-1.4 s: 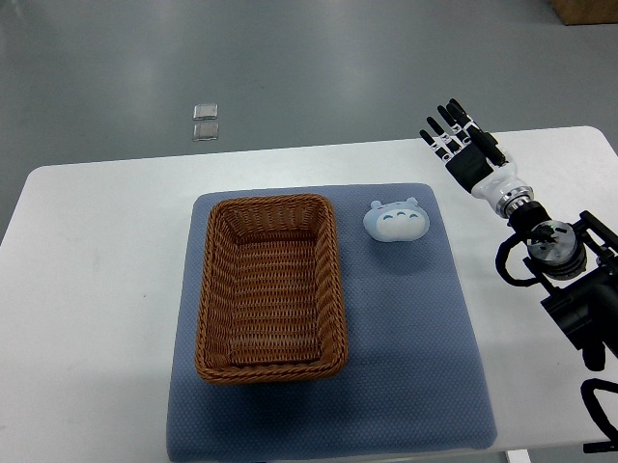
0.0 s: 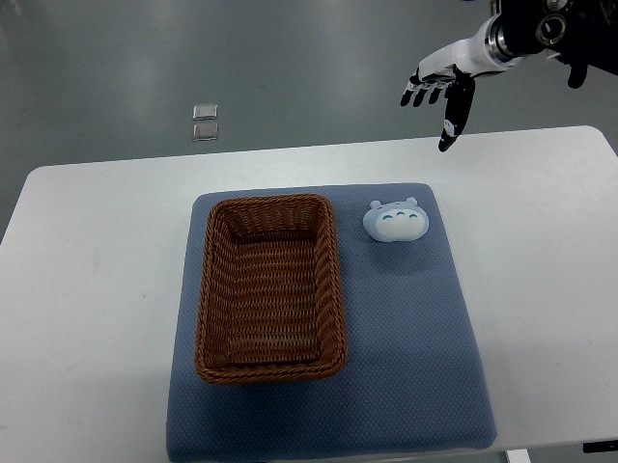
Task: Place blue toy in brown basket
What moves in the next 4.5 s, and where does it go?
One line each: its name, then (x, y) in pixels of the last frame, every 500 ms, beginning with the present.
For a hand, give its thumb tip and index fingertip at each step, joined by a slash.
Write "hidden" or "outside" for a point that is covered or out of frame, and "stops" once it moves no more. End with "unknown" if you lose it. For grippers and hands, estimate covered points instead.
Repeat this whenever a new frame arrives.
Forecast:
light blue plush toy: (396, 222) (396, 222) (396, 222) (398, 224) (402, 180) (250, 209) (276, 226) (282, 251) (284, 273) (278, 270)
black and white robot hand: (442, 149)/(404, 104) (411, 203)/(376, 159) (405, 234)/(376, 190) (394, 247)/(372, 208) (393, 192)/(381, 158) (242, 224)/(219, 184) (269, 239)/(250, 204) (277, 270)/(253, 233) (289, 297)/(250, 254) (256, 227)/(215, 174)

